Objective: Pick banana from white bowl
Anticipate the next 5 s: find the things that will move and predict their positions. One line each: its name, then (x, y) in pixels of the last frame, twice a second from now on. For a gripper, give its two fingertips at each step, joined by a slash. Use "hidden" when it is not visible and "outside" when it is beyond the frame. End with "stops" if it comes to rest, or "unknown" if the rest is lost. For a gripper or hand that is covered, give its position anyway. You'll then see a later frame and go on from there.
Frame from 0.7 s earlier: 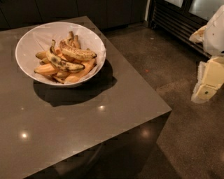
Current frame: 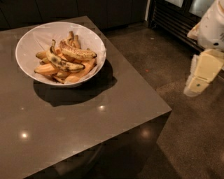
robot gripper: (190, 94)/(188, 36) (161, 75)/(166, 28) (145, 64)/(152, 22) (129, 58)/(138, 20) (103, 51)/(111, 17) (94, 50)/(103, 18) (85, 52)/(96, 24) (77, 56)/(90, 31) (73, 59)/(86, 36) (74, 58)/(87, 39) (75, 58)/(87, 41)

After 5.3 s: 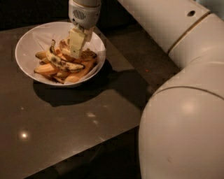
brown-speckled banana: (77, 52) (77, 52) (77, 52) (77, 52) (77, 51) (77, 48) (73, 40) (70, 37) (65, 34) (66, 37) (71, 45)
robot gripper: (75, 58)/(87, 41) (75, 59)/(87, 43) (75, 60)/(87, 44) (76, 61)/(87, 46) (76, 59)/(84, 47) (75, 56)/(80, 46) (71, 48)/(76, 39) (67, 44)/(72, 36) (62, 41)/(67, 33) (64, 44)/(68, 35) (70, 54)/(73, 43)

